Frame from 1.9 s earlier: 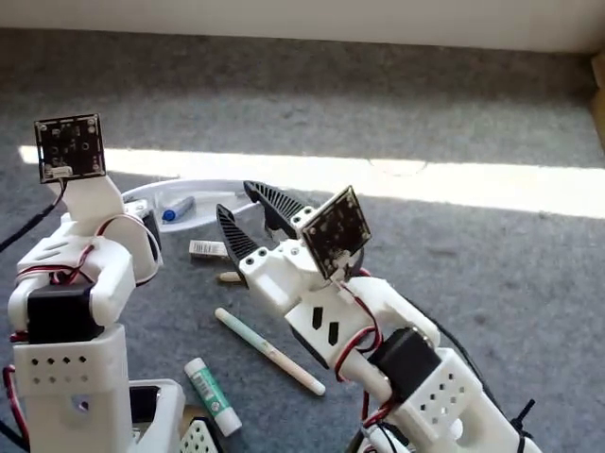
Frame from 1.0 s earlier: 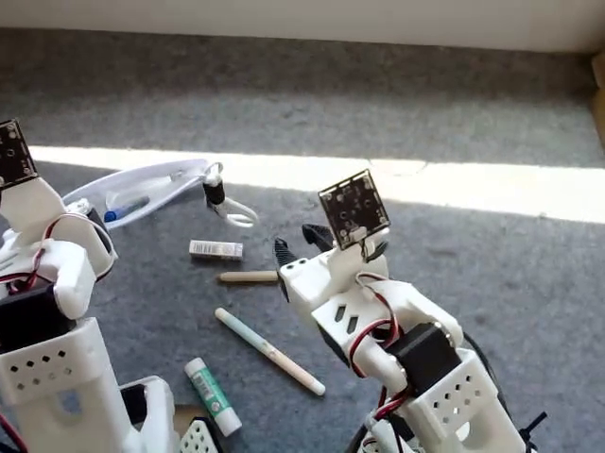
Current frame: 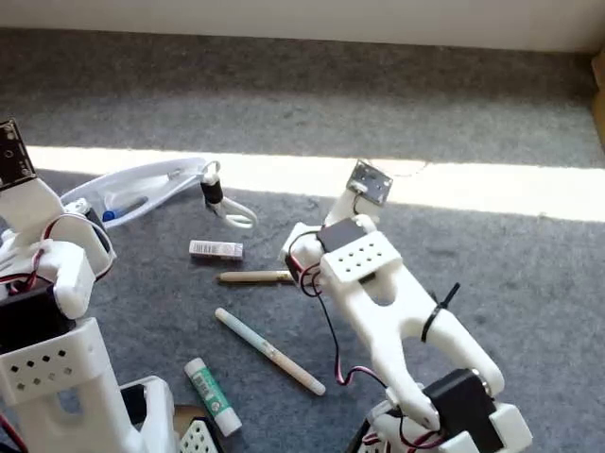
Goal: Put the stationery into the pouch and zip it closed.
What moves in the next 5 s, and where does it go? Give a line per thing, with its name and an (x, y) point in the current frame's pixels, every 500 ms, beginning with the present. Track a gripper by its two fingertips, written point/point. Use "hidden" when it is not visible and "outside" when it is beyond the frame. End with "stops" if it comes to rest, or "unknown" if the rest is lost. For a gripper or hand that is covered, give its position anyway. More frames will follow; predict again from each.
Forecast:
translucent zipper pouch: (133, 194) (133, 194) (133, 194) (133, 194) (133, 194) (133, 194) (133, 194) (133, 194) (135, 194) (146, 194) (156, 192)
tan pen: (275, 277) (275, 276) (275, 276) (276, 281) (277, 288) (279, 298) (279, 277) (279, 244) (287, 239) (289, 212) (265, 186)
pastel blue and peach pen: (269, 351) (269, 351) (269, 351) (269, 351) (268, 354) (265, 365) stops
blue-capped pen: (125, 208) (125, 208) (125, 208) (125, 208) (125, 208) (125, 208) (125, 208) (125, 208) (126, 208) (132, 208) (139, 204)
left gripper: (84, 224)/(80, 214) (84, 224)/(80, 214) (84, 224)/(80, 214) (84, 224)/(80, 214) (84, 224)/(80, 214) (84, 224)/(80, 214) (84, 224)/(80, 214) (84, 224)/(80, 214) (86, 223)/(82, 214) (97, 221)/(93, 211) (106, 216)/(102, 207)
right gripper: (302, 281)/(322, 259) (304, 283)/(321, 261) (306, 285)/(320, 263) (313, 281)/(322, 265) (318, 279)/(323, 267) (311, 276)/(318, 265) (301, 255)/(311, 245) (298, 221)/(308, 212) (305, 212)/(317, 205) (302, 175)/(319, 171) (283, 156)/(304, 150)

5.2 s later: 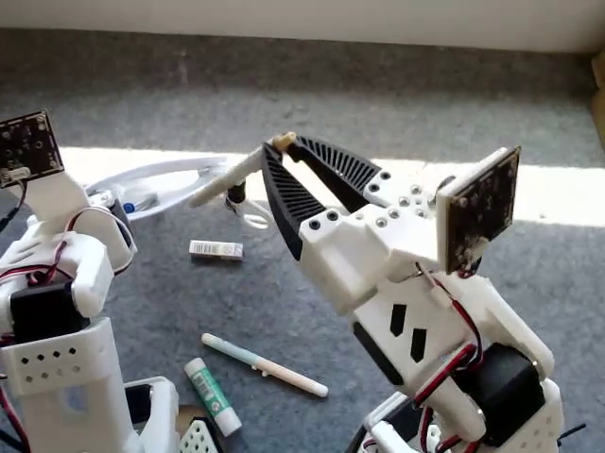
translucent zipper pouch: (157, 192) (157, 192) (157, 191) (157, 191) (158, 192) (156, 192) (144, 191) (126, 190) (120, 190) stops
tan pen: (240, 172) (201, 149) (194, 150) (191, 158) (181, 178) (174, 191) (155, 195) (128, 201) (115, 205) (110, 207) (110, 207)
blue-capped pen: (140, 204) (140, 204) (140, 204) (140, 204) (140, 204) (139, 204) (130, 205) (115, 208) (105, 210) stops
left gripper: (107, 215)/(103, 206) (107, 215)/(103, 206) (107, 215)/(103, 206) (107, 215)/(103, 206) (107, 216)/(104, 207) (106, 217)/(102, 208) (93, 219)/(90, 210) (76, 222)/(72, 213) (71, 223)/(66, 214) stops
right gripper: (266, 144)/(289, 138) (221, 129)/(244, 120) (205, 128)/(228, 119) (201, 137)/(224, 126) (195, 163)/(219, 142) (209, 200)/(235, 174) (244, 259)/(271, 236) (250, 314)/(278, 291) (243, 342)/(268, 319) (247, 364)/(267, 340) (256, 369)/(273, 348)

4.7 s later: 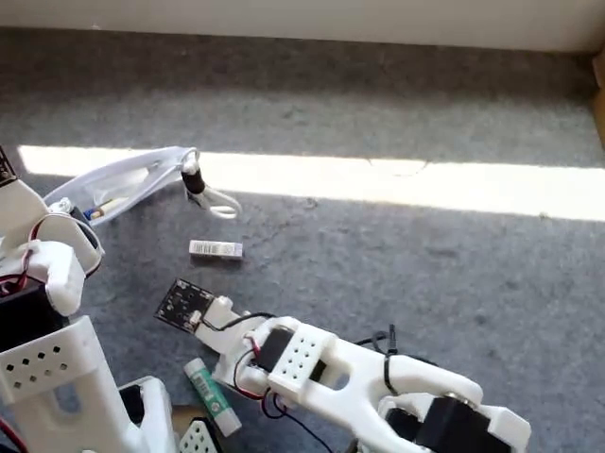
translucent zipper pouch: (117, 190) (117, 190) (117, 190) (117, 190) (117, 190) (117, 190) (120, 190) (140, 191) (174, 191) (202, 188) (211, 175)
tan pen: (110, 207) (110, 207) (110, 207) (110, 207) (110, 207) (110, 207) (113, 206) (132, 202) (158, 197) (192, 195) hidden
pastel blue and peach pen: hidden (266, 366) (299, 351) (309, 348) (308, 348) (305, 348) (303, 349) (294, 340) (272, 303) (256, 257) (258, 221)
blue-capped pen: (101, 210) (101, 210) (101, 210) (101, 210) (101, 210) (101, 210) (104, 210) (113, 207) hidden (176, 196) hidden
left gripper: (69, 224)/(64, 214) (69, 224)/(64, 214) (69, 224)/(64, 214) (69, 224)/(64, 214) (69, 224)/(64, 214) (69, 224)/(64, 214) (72, 223)/(68, 214) (92, 220)/(88, 210) (123, 215)/(121, 205) (146, 204)/(144, 194) (153, 181)/(151, 172)
right gripper: (251, 370)/(269, 346) (259, 369)/(275, 348) (280, 347)/(294, 331) (288, 341)/(301, 327) (286, 341)/(298, 327) (281, 340)/(291, 327) (276, 337)/(286, 325) (264, 324)/(276, 312) (250, 293)/(268, 282) (238, 256)/(260, 244) (241, 221)/(272, 210)

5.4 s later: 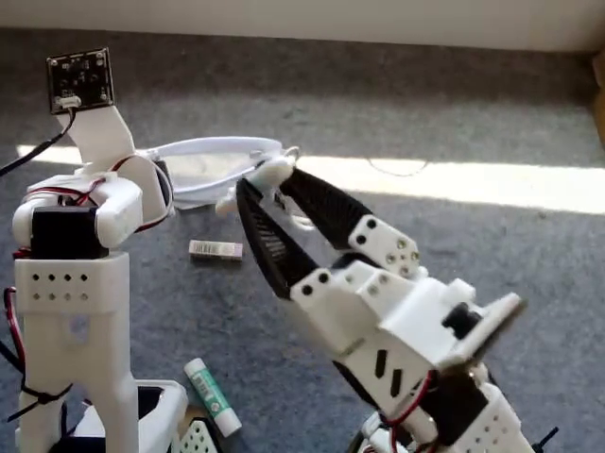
translucent zipper pouch: (211, 174) (211, 174) (211, 172) (212, 171) (211, 173) (211, 174) (209, 174) (189, 173) (143, 180) (121, 174) (113, 173)
pastel blue and peach pen: (254, 186) (238, 117) (238, 120) (235, 127) (228, 140) (222, 151) hidden hidden hidden hidden hidden
left gripper: (153, 180)/(151, 171) (153, 180)/(151, 171) (153, 181)/(151, 172) (152, 182)/(150, 173) (153, 182)/(151, 173) (153, 182)/(151, 173) (151, 182)/(150, 172) (130, 183)/(128, 174) (82, 197)/(78, 188) (66, 201)/(61, 191) (56, 195)/(51, 186)
right gripper: (240, 179)/(283, 172) (228, 99)/(257, 97) (228, 99)/(254, 97) (224, 107)/(248, 104) (214, 126)/(236, 120) (208, 145)/(228, 134) (214, 156)/(235, 138) (219, 154)/(240, 134) (223, 154)/(244, 134) (218, 169)/(239, 149) (204, 217)/(230, 197)

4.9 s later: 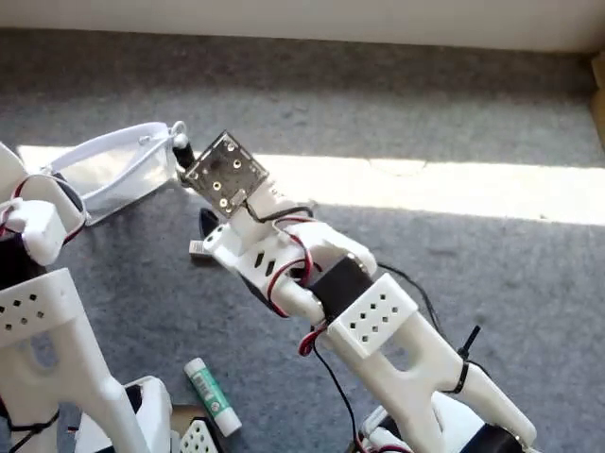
translucent zipper pouch: (113, 174) (110, 171) (109, 170) (109, 170) (110, 170) (110, 170) (132, 171) (187, 174) (241, 177) (220, 179) (204, 181)
white eraser with barcode: (216, 250) (216, 250) (216, 251) (218, 253) (233, 256) (247, 259) (267, 261) (294, 261) (322, 261) (335, 268) (341, 281)
left gripper: (57, 195)/(52, 186) (53, 193)/(49, 184) (52, 193)/(47, 183) (52, 192)/(47, 183) (53, 192)/(48, 183) (54, 192)/(49, 182) (75, 190)/(71, 181) (127, 186)/(125, 177) (179, 182)/(178, 173) (158, 185)/(157, 176) (143, 188)/(141, 178)
right gripper: (203, 210)/(229, 190) (209, 249)/(234, 226) (215, 265)/(235, 242) (223, 266)/(236, 246) (239, 270)/(251, 253) (254, 275)/(265, 259) (273, 278)/(285, 265) (298, 279)/(311, 268) (322, 281)/(338, 272) (335, 288)/(353, 278) (338, 292)/(364, 279)

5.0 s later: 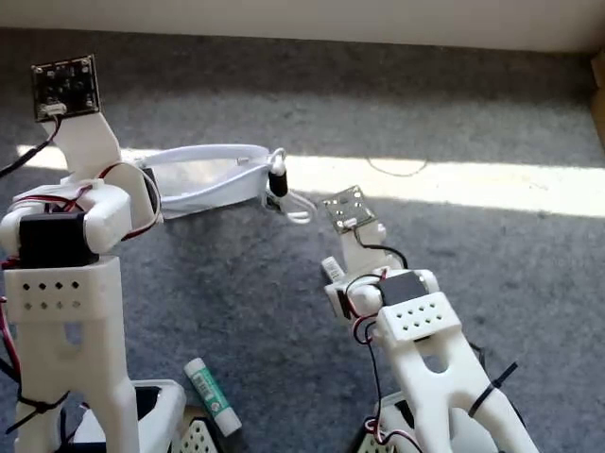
white eraser with barcode: (341, 281) hidden hidden hidden hidden hidden (330, 214) (306, 207) (260, 173) (219, 138) (199, 137)
right gripper: (338, 292)/(364, 279) (332, 292)/(359, 278) (334, 293)/(356, 281) (332, 288)/(352, 277) (330, 283)/(348, 273) (324, 264)/(342, 254) (317, 226)/(339, 216) (285, 197)/(311, 189) (236, 161)/(262, 147) (197, 127)/(222, 109) (179, 128)/(202, 112)

